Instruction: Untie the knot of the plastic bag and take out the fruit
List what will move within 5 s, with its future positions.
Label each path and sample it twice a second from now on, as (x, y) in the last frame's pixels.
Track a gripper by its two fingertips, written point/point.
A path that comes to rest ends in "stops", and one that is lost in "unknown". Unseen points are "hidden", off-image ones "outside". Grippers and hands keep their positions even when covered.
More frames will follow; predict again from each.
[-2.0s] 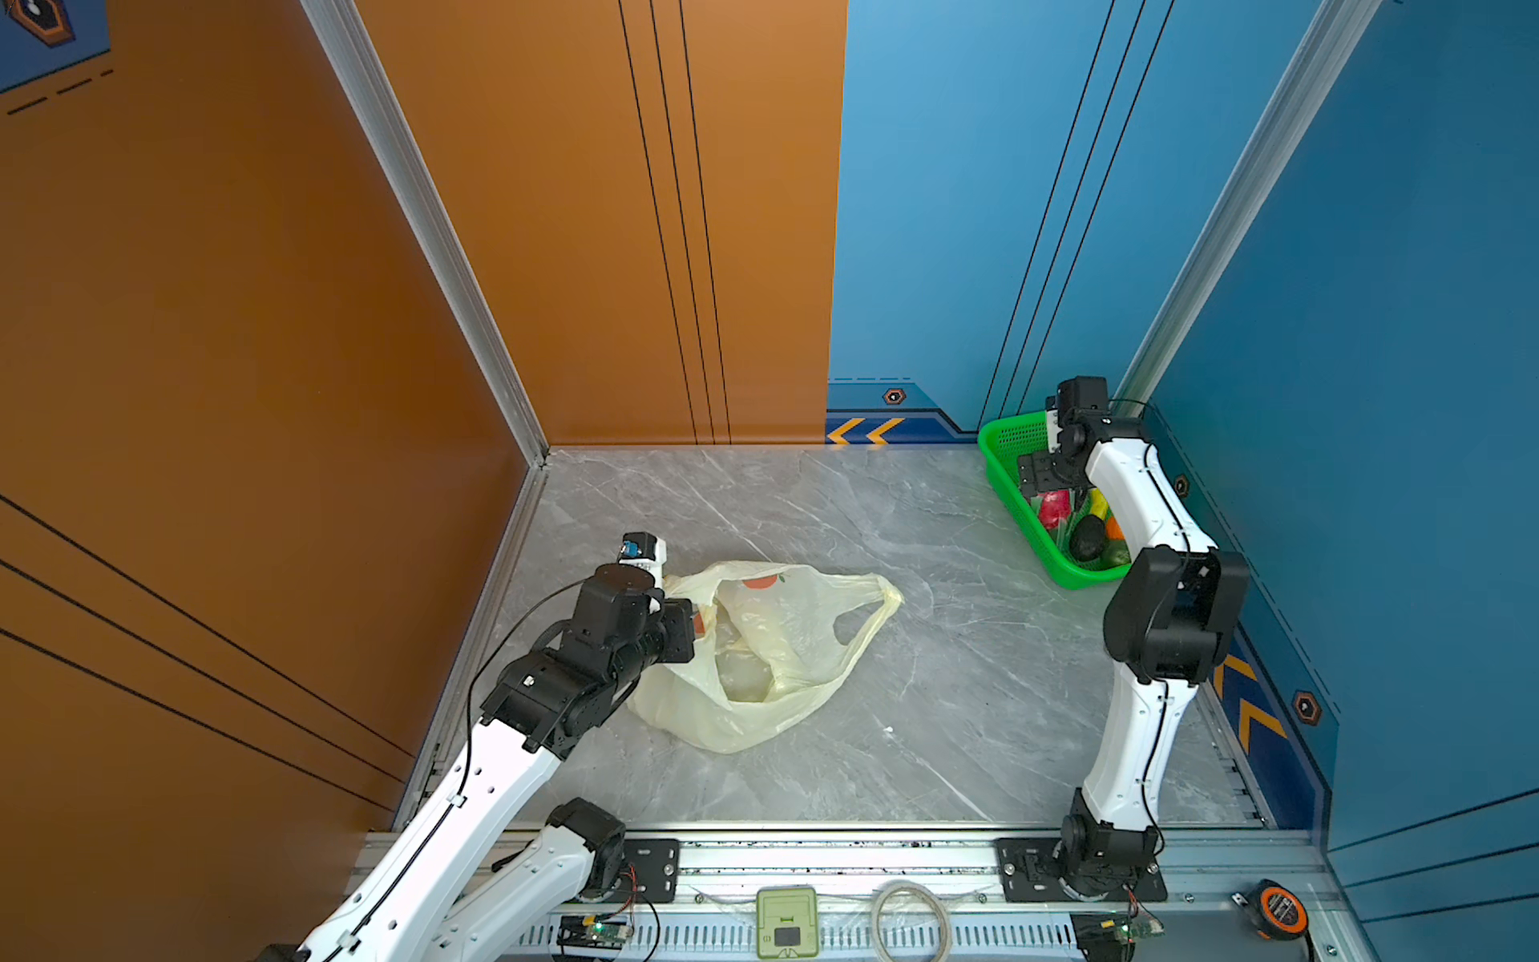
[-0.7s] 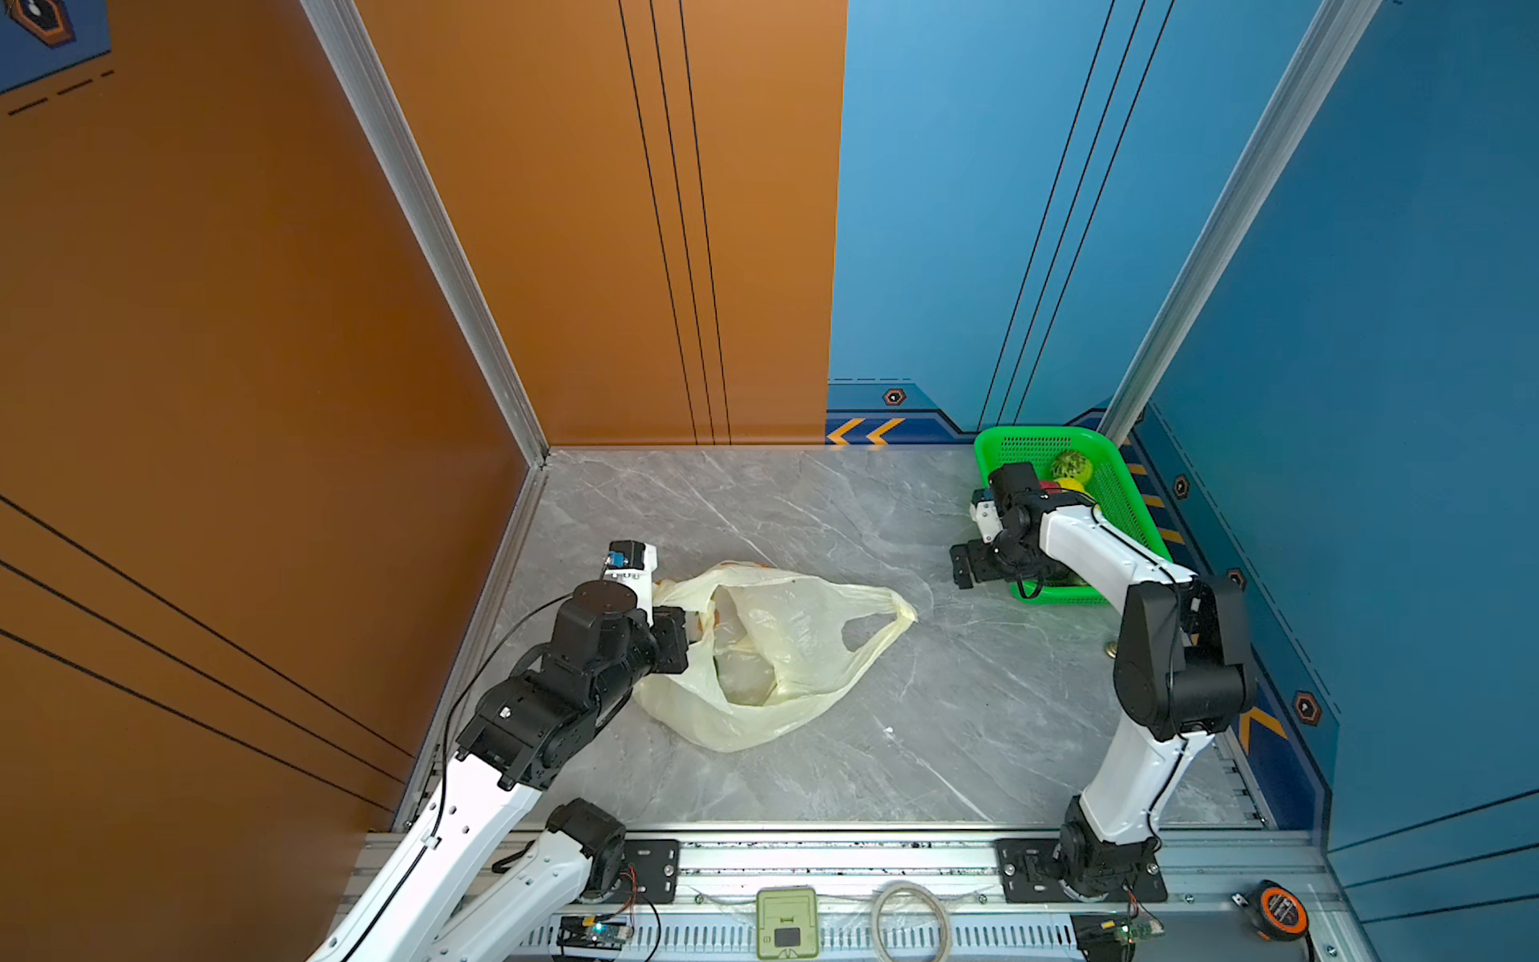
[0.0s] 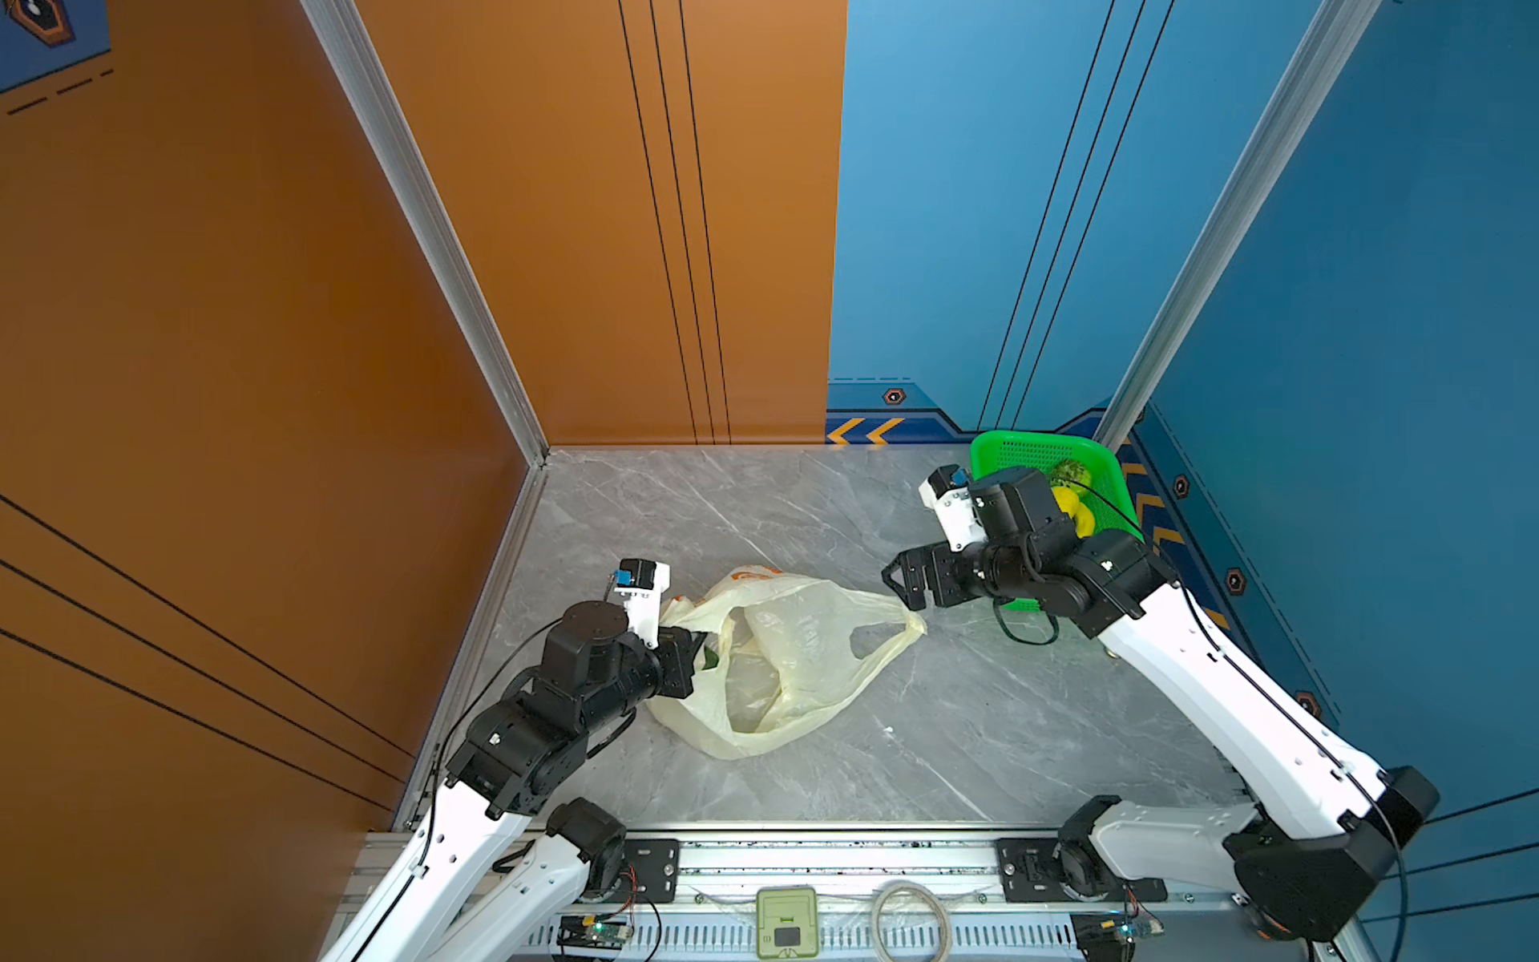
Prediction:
pale yellow plastic bag: (777, 661) (788, 681) (786, 685) (793, 679) (839, 680) (846, 687) (832, 709) (841, 711) (836, 699) (831, 687) (837, 683)
green avocado: (705, 657) hidden (745, 688) (745, 688) (777, 686) (790, 694) hidden hidden hidden hidden hidden
robot's left gripper: (707, 631)/(708, 631) (742, 645)/(743, 645) (718, 674)/(719, 674) (713, 671)/(715, 672) (742, 672)/(744, 672) (758, 650)/(759, 651) (753, 647)/(754, 647) (765, 653)/(766, 654) (766, 662)/(767, 663) (761, 665)/(762, 666) (749, 664)/(750, 665)
robot's right gripper: (884, 577)/(943, 562) (806, 696)/(859, 672) (728, 722)/(781, 699) (732, 694)/(789, 678) (848, 662)/(912, 656) (802, 729)/(862, 702) (778, 772)/(831, 732) (768, 721)/(826, 693) (749, 697)/(806, 678) (762, 687)/(793, 678) (771, 675)/(802, 667)

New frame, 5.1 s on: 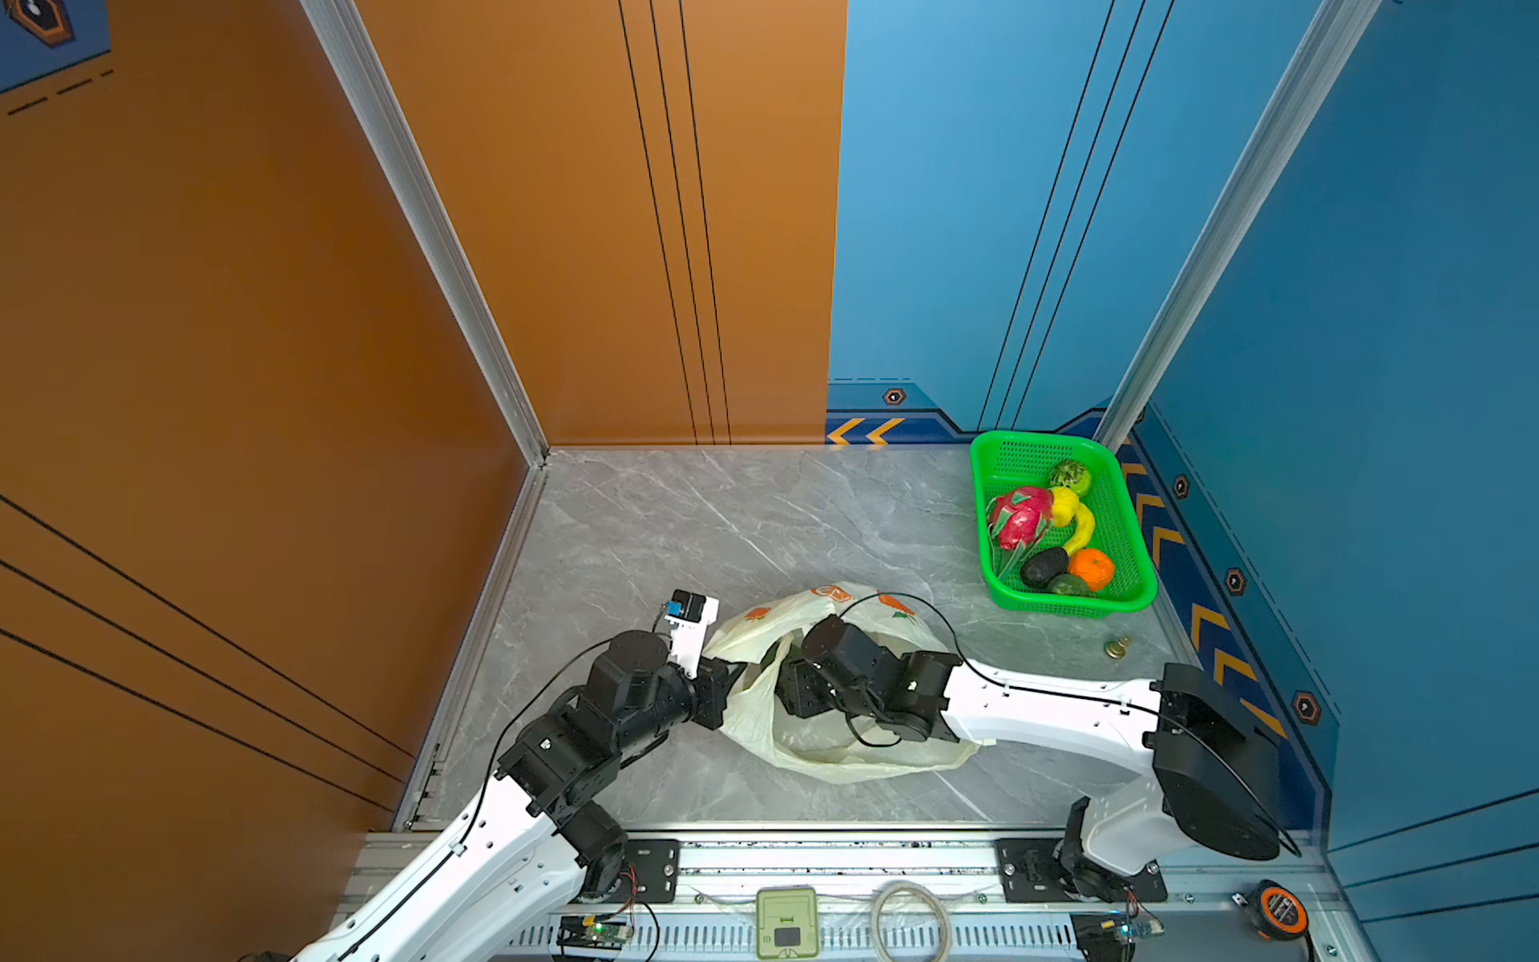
pale yellow plastic bag: (839, 683) (837, 705) (834, 688) (842, 680) (850, 673) (851, 671) (850, 674) (850, 671) (846, 649) (834, 613) (856, 584)
green avocado: hidden (784, 714) (777, 721) (871, 629) (965, 536) (1057, 531) (1071, 528) stops
robot's left gripper: (745, 662)/(746, 662) (731, 644)/(732, 644) (739, 627)/(740, 627) (729, 634)/(730, 634) (727, 635)/(729, 635) (728, 635)/(729, 635) (727, 634)/(728, 634) (727, 633)/(729, 634) (731, 606)/(732, 606) (748, 547)/(750, 547) (759, 518)/(782, 519)
robot's right gripper: (772, 679)/(803, 671) (779, 735)/(809, 719) (768, 749)/(798, 725) (802, 662)/(834, 645) (940, 535)/(971, 540) (1042, 533)/(1072, 548) (1059, 536)/(1101, 559) (1049, 526)/(1103, 549) (1010, 570)/(1069, 590) (1009, 625)/(1072, 647) (1017, 644)/(1080, 670)

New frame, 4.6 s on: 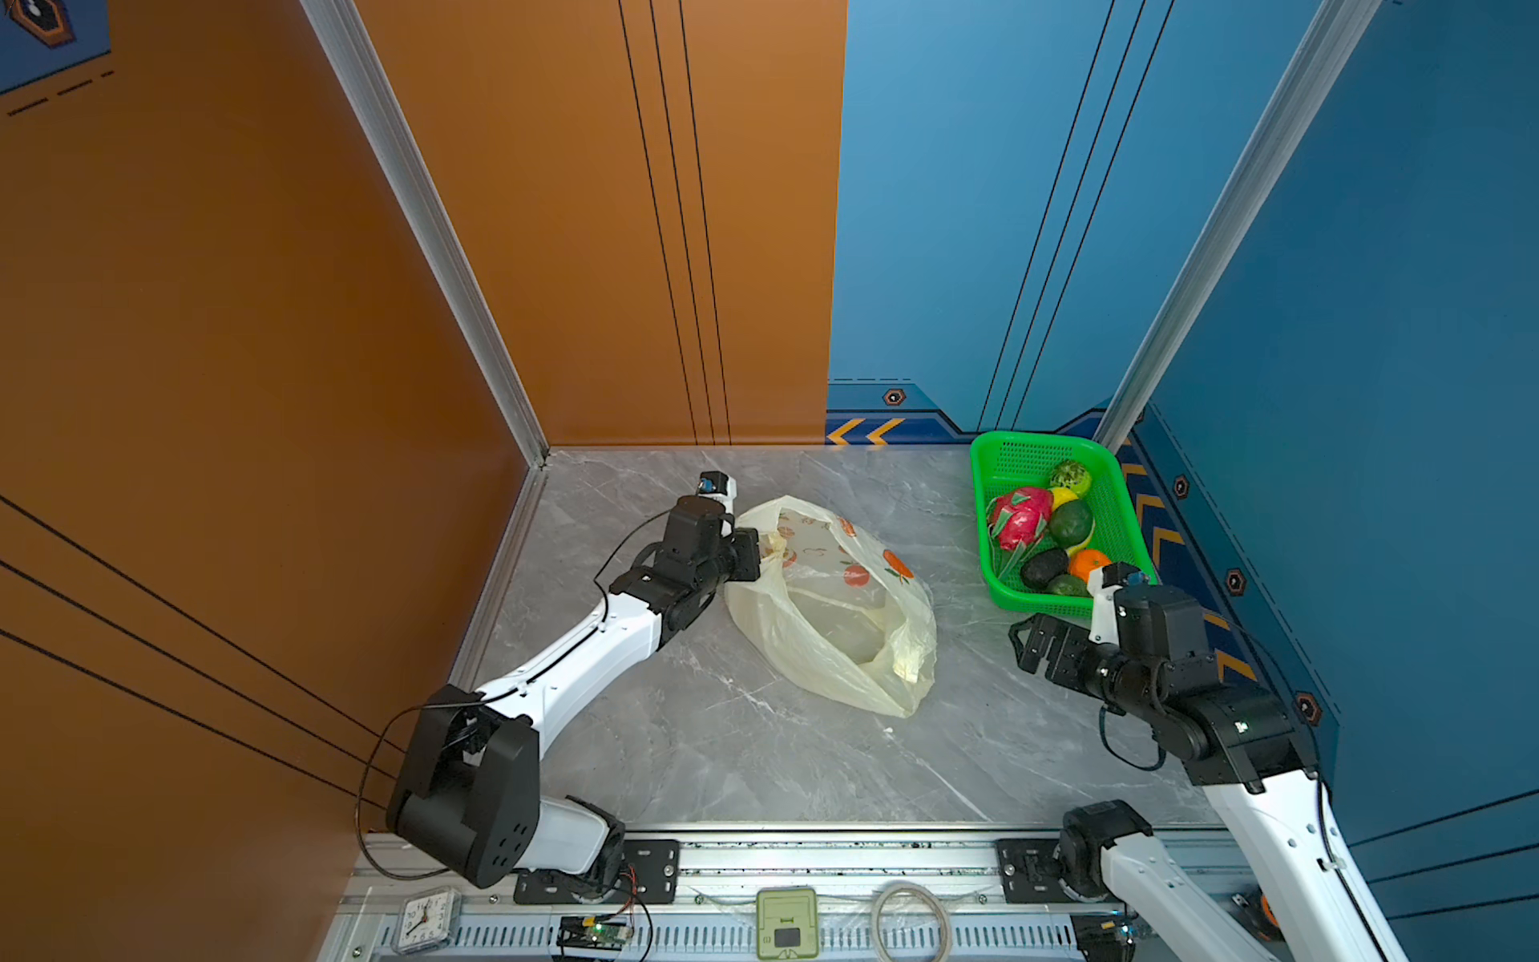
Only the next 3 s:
pale yellow plastic bag: (832, 606) (862, 578) stops
robot's left gripper: (752, 537)/(753, 537) (758, 521)/(789, 523) (728, 560)/(781, 569) (655, 605)/(716, 614) (609, 592)/(672, 596) stops
robot's right gripper: (1011, 631)/(1074, 655) (1017, 646)/(1080, 671) (1012, 652)/(1076, 674) (1006, 640)/(1072, 653) (1020, 600)/(1084, 614) (1013, 587)/(1073, 597) (1005, 586)/(1062, 592)

